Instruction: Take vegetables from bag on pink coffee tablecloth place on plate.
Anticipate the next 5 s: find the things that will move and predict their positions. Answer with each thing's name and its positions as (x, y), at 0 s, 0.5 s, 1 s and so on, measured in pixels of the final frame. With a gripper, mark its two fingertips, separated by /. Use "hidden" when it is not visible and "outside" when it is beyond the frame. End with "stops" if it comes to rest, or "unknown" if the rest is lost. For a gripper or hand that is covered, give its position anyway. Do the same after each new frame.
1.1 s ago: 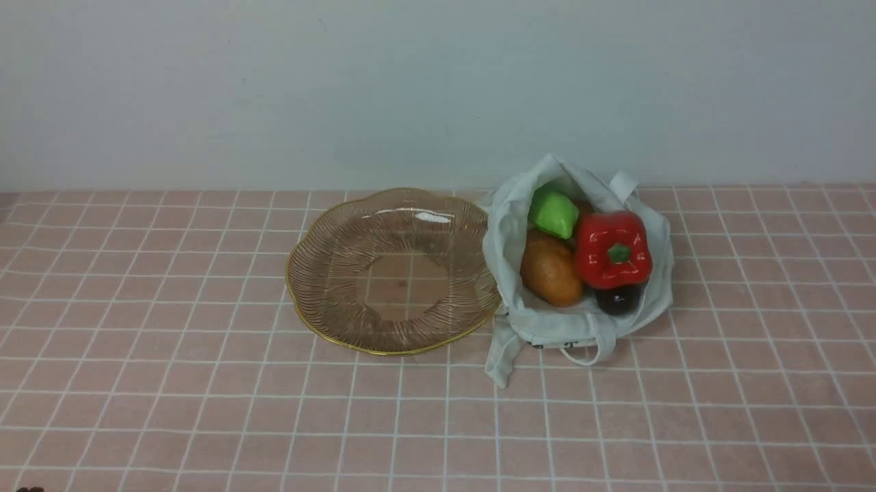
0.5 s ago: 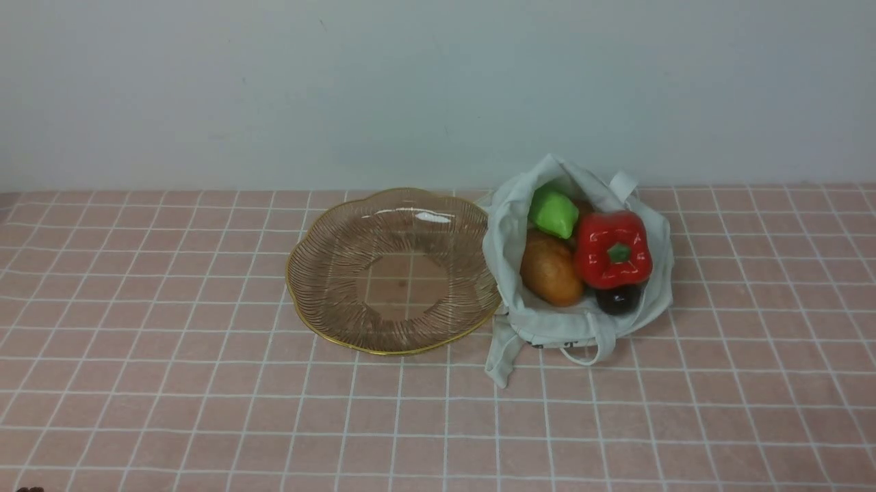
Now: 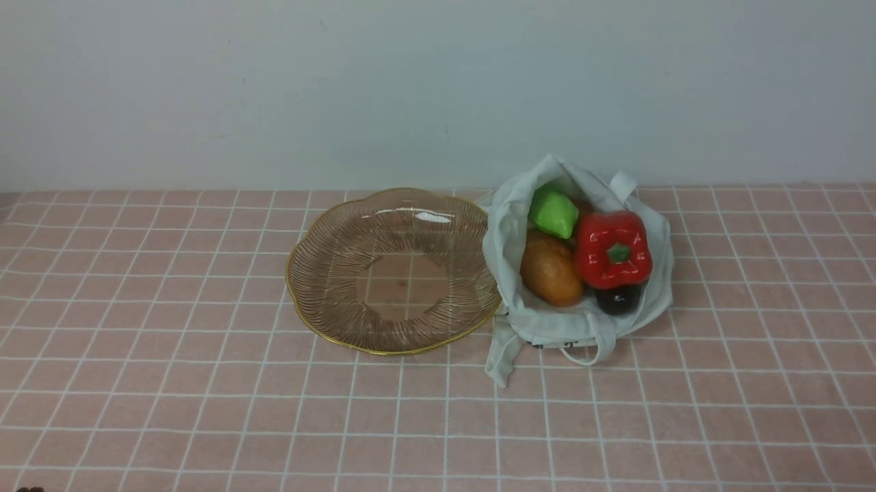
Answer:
red bell pepper: (612, 250) (612, 250) (612, 250) (612, 250) (612, 250) (612, 250) (633, 237) (686, 209) (469, 213) (375, 262) (409, 294)
robot's right gripper: outside outside outside (735, 233)/(741, 232) (639, 232)/(687, 215) (584, 241)/(658, 226) (578, 251)/(642, 237) (649, 216)/(724, 204) (438, 228)/(501, 195) (351, 272)/(398, 239) (367, 244)/(433, 218)

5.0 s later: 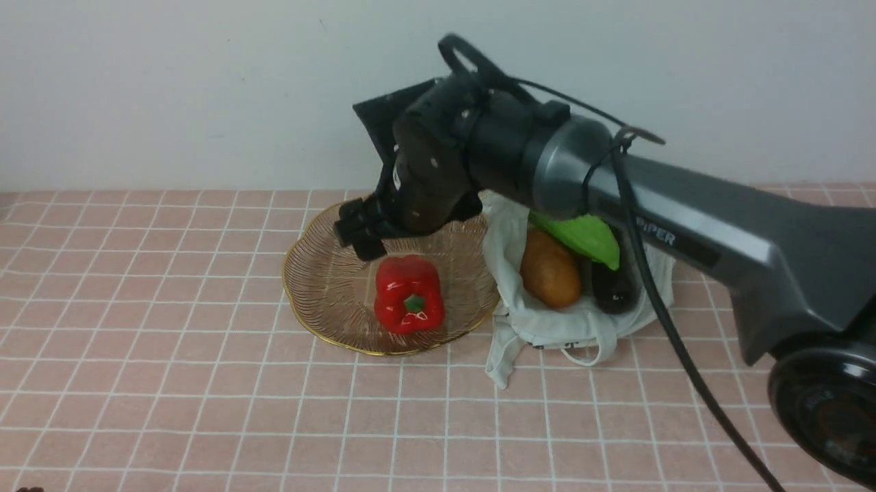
robot's right gripper: (367, 244)/(433, 218) (311, 145)/(342, 139) outside outside (721, 293)/(721, 293) (696, 383)/(696, 383) outside outside outside stops

